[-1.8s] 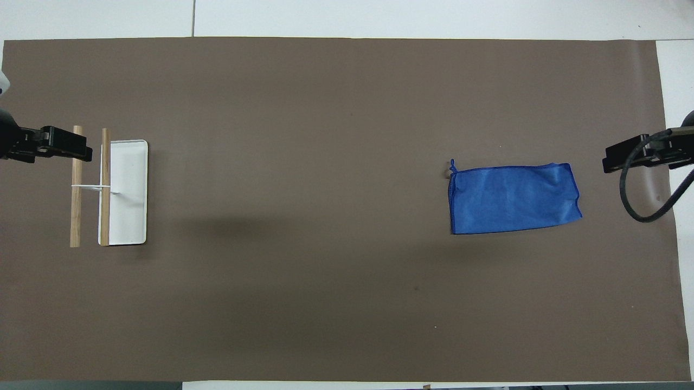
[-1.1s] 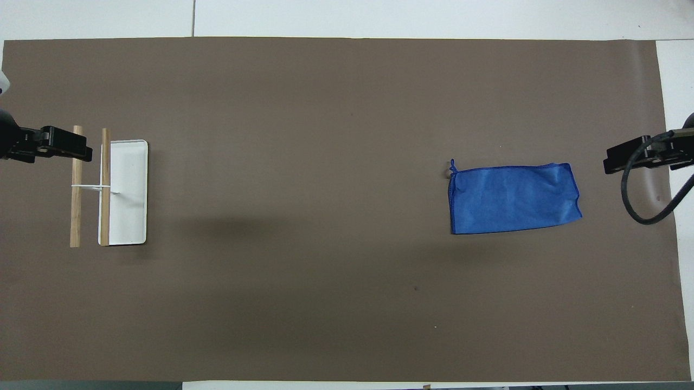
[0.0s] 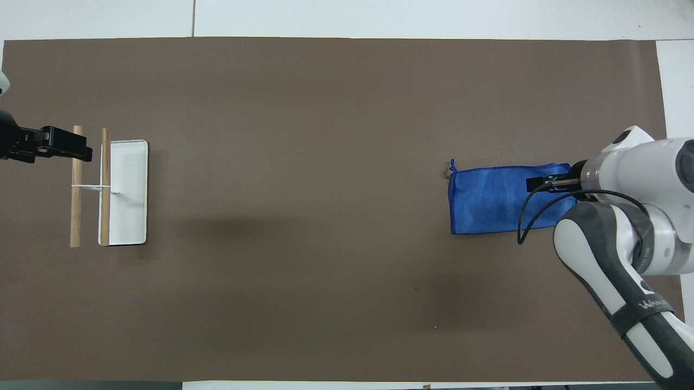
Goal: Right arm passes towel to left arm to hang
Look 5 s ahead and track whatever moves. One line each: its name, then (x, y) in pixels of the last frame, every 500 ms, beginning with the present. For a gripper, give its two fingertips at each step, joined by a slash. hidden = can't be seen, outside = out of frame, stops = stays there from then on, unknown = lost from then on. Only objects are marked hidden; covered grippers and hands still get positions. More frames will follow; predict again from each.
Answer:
blue towel: (514, 198) (514, 198) (513, 198) (505, 200) (479, 182) (390, 143) (286, 118) (234, 116) (220, 121) stops
robot's left gripper: (81, 156)/(26, 159) (81, 156)/(26, 159) (81, 156)/(26, 159) (81, 156)/(26, 159) (81, 156)/(26, 159) (81, 156)/(26, 159) (81, 156)/(26, 159) (92, 158)/(39, 162) (156, 145)/(117, 173) (170, 123)/(152, 177) (165, 96)/(165, 154)
robot's right gripper: (571, 183)/(529, 186) (552, 195)/(514, 198) (545, 198)/(510, 201) (526, 202)/(521, 202) (492, 180)/(487, 180) (403, 136)/(398, 132) (277, 98)/(275, 91) (242, 97)/(240, 88) (235, 101)/(234, 93) stops

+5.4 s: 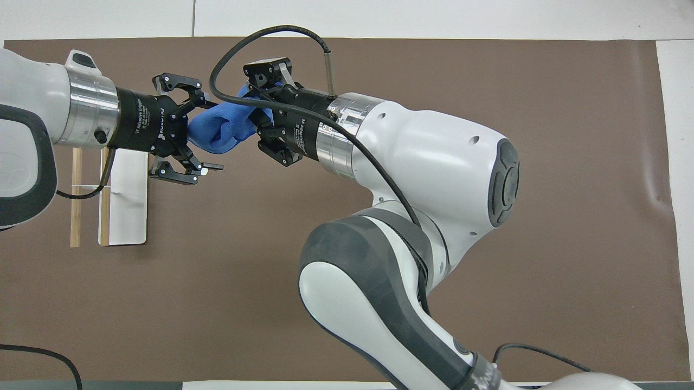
blue towel: (227, 124) (229, 122) (224, 122) (193, 127) (158, 137) (134, 160) (88, 161) (91, 168) (93, 170) (104, 171) (104, 171)
robot's left gripper: (215, 109)/(213, 165) (225, 123)/(226, 149) (216, 130)/(216, 131) (179, 124)/(179, 126) (129, 123)/(129, 124) (79, 136)/(79, 137) (15, 143)/(15, 144) (20, 159)/(19, 161) (17, 172)/(17, 173) outside (65, 91)/(44, 134)
robot's right gripper: (238, 105)/(236, 97) (239, 107)/(238, 99) (240, 107)/(238, 100) (255, 123)/(243, 88) (379, 119)/(346, 89) (481, 125)/(438, 114) (533, 139)/(482, 132) (637, 154)/(576, 147) (683, 173)/(621, 165) (681, 176)/(618, 168) (678, 177)/(615, 169)

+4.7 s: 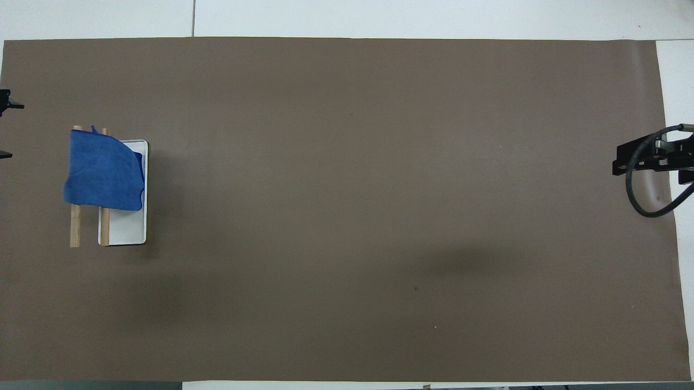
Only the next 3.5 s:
robot's left gripper: (6, 110)/outside (90, 94)/(59, 130) (99, 112)/(52, 133) (89, 147)/(34, 153) (93, 161)/(38, 165) (98, 167)/(42, 169) (93, 170)/(37, 172) (88, 169)/(31, 171)
robot's right gripper: (679, 176)/(617, 168) (676, 178)/(614, 170) (671, 174)/(610, 166) (669, 173)/(608, 165) (663, 173)/(602, 166) stops

